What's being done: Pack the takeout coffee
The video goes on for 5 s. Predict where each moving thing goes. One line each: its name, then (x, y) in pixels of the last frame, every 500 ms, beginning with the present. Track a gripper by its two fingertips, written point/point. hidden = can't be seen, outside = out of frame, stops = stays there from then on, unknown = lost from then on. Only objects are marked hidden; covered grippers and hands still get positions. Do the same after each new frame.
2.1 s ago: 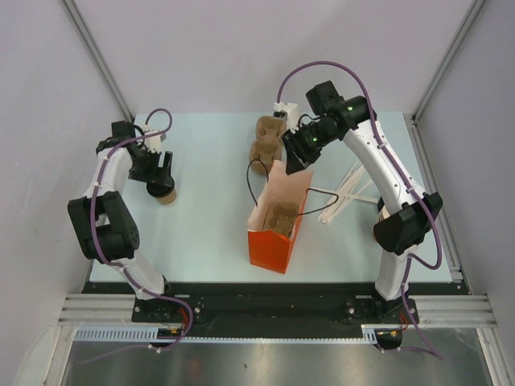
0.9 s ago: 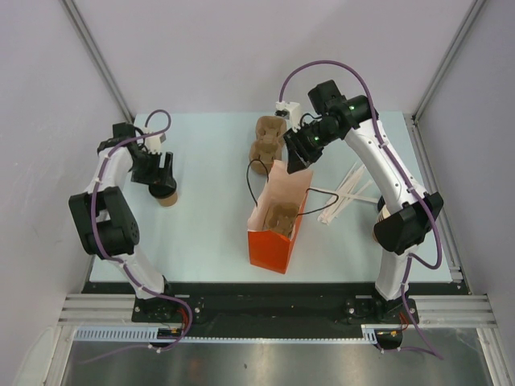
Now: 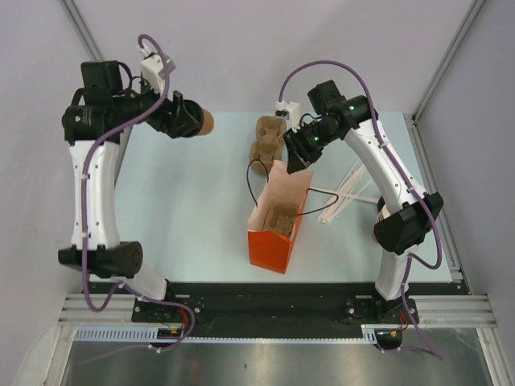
brown coffee cup with black lid: (196, 120) (239, 147) (260, 178) (268, 191) (259, 182) (255, 190) (248, 196) (239, 209) (232, 212) (232, 216) (237, 215)
orange paper bag: (278, 218) (278, 218) (277, 219) (269, 215) (250, 204) (249, 205) (249, 207) (243, 213) (240, 216) (239, 222) (241, 221)
brown pulp cup carrier: (280, 224) (280, 224) (279, 224) (278, 224) hidden hidden hidden (248, 221) (247, 210) stops
robot's left gripper: (179, 109)/(199, 123) (262, 149)/(268, 177) (274, 177)/(282, 202) (257, 171)/(268, 193) (253, 167)/(263, 190) (249, 174)/(259, 197) (243, 181)/(252, 204) (234, 196)/(243, 221) (229, 204)/(238, 229) (230, 206)/(239, 230) (238, 204)/(247, 230)
robot's right gripper: (289, 172)/(293, 168) (289, 170)/(289, 170) (285, 172)/(285, 172) (292, 172)/(292, 172) (294, 181)/(301, 175) (281, 164)/(291, 148) (262, 171)/(265, 163) (264, 182)/(264, 182) (261, 188)/(261, 188) (258, 197)/(258, 197) (258, 195)/(258, 195)

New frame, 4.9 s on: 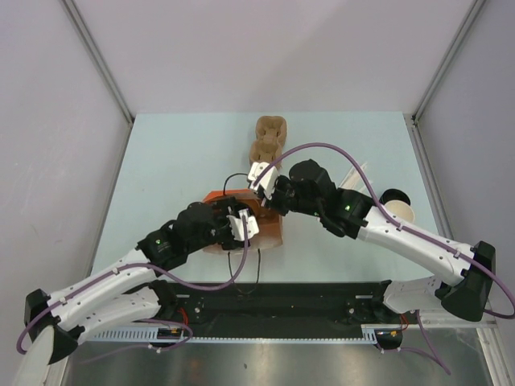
orange paper bag: (241, 222) (238, 215) (239, 218) (236, 228) (233, 230) (230, 230) (228, 230) (227, 230) (226, 225) (227, 208) (229, 196)
brown pulp cup carrier: (247, 213) (244, 208) (244, 211) (241, 217) (239, 218) (236, 218) (236, 219) (236, 219) (235, 216) (234, 206) hidden
robot's left gripper: (238, 204)/(246, 229) (238, 201)/(247, 228) (244, 202)/(253, 227) (246, 208)/(253, 234) (239, 210)/(245, 236) (224, 211)/(229, 237) (217, 210)/(219, 236) (214, 214)/(216, 239) (214, 210)/(216, 234) (218, 201)/(219, 226) (219, 195)/(220, 218)
robot's right gripper: (258, 195)/(258, 195) (257, 194)/(257, 194) (257, 196)/(257, 196) (253, 202)/(253, 202) (252, 205)/(252, 205) (248, 208)/(248, 208) (247, 205)/(247, 205) (244, 209)/(244, 209) (245, 206)/(245, 206) (245, 187)/(245, 187) (246, 170)/(246, 170)

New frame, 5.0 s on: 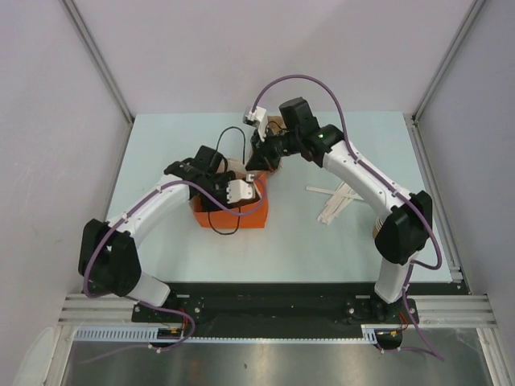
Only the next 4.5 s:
orange paper bag: (229, 195) (230, 193) (231, 189) (230, 189) (230, 189) (234, 191) (244, 193) (257, 190) stops
robot's left gripper: (219, 195)/(221, 217) (220, 193)/(222, 215) (222, 177)/(225, 203) (224, 163)/(228, 190) (226, 144)/(231, 172) (212, 123)/(227, 148) (213, 126)/(228, 149) (205, 127)/(224, 144) (175, 127)/(197, 133) (170, 146)/(192, 149)
robot's right gripper: (246, 169)/(246, 169) (249, 166)/(249, 166) (253, 161)/(253, 161) (253, 161)/(253, 161) (253, 161)/(253, 161) (257, 161)/(257, 161) (272, 162)/(272, 162) (281, 161)/(283, 157) (282, 153)/(293, 133) (345, 132)/(368, 126)

